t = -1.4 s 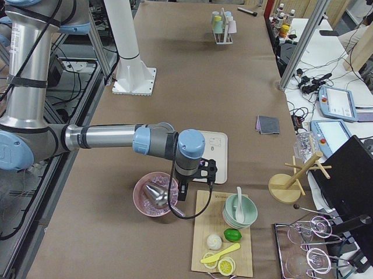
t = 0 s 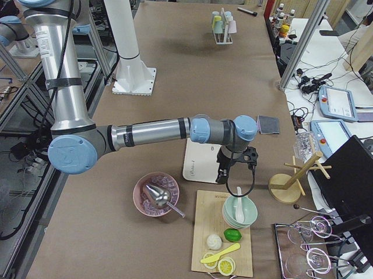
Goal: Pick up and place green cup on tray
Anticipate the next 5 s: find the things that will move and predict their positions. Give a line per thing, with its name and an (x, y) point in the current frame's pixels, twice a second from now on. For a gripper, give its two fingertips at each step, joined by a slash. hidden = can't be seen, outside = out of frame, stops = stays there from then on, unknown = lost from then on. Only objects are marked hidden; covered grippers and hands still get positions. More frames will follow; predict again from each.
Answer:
robot's left gripper: outside/(210, 0) outside outside/(207, 4) (213, 6)/(205, 13) (213, 23)/(203, 29) (215, 27)/(205, 29) (217, 28)/(208, 27) (219, 29)/(212, 28) (220, 31)/(213, 30) stops
robot's right gripper: (218, 164)/(217, 182) (221, 163)/(220, 180) (219, 170)/(218, 186) (214, 169)/(212, 184) (209, 169)/(206, 184) (206, 174)/(204, 184) (204, 175)/(203, 183) (203, 177)/(201, 185) (200, 180)/(199, 186) (200, 182)/(199, 185) (200, 182)/(200, 183)

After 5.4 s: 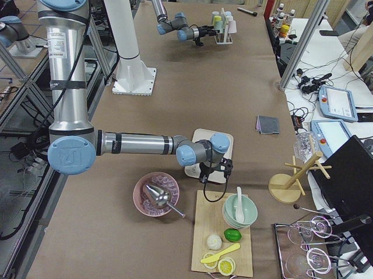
cream rectangular tray: (209, 155) (210, 148) (210, 140) (210, 131) (211, 116) (210, 101) (207, 87) (204, 77) (200, 75) (195, 73) (194, 74)
robot's right gripper: (201, 179)/(201, 180) (203, 166)/(203, 167) (205, 157)/(204, 158) (205, 150)/(205, 151) (208, 132)/(208, 133) (210, 111)/(210, 112) (204, 96)/(204, 97) (198, 90)/(198, 90) (193, 86)/(193, 86) stops

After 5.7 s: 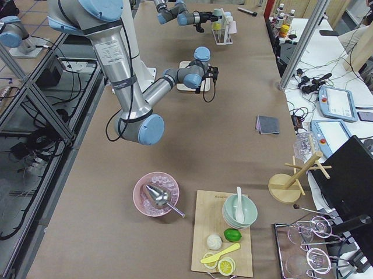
pale green cup: (217, 15) (216, 18) (215, 20) (215, 23) (209, 32) (203, 43) (199, 54) (198, 59) (197, 64) (196, 69) (196, 70)
robot's left gripper: (222, 19)/(218, 16) (222, 12)/(219, 9) (222, 11)/(219, 13) (221, 20)/(218, 27) (217, 30)/(212, 38) (209, 46)/(202, 52) (204, 59)/(196, 63) (203, 67)/(196, 70) (204, 72)/(196, 75) (201, 74)/(194, 77) (200, 74)/(192, 77)
robot's right gripper: (199, 82)/(198, 94) (201, 96)/(202, 110) (198, 116)/(198, 130) (201, 135)/(203, 150) (198, 149)/(201, 166) (196, 160)/(199, 177) (196, 166)/(198, 184) stops

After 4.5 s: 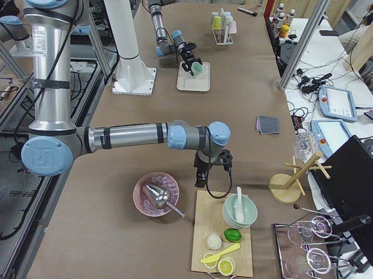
robot's left gripper: (201, 74)/(194, 77) (200, 74)/(192, 77) (200, 74)/(192, 77) (201, 72)/(190, 76) (199, 64)/(189, 68) (200, 50)/(189, 54) (218, 40)/(207, 45) (243, 23)/(235, 32) outside/(244, 9) outside outside

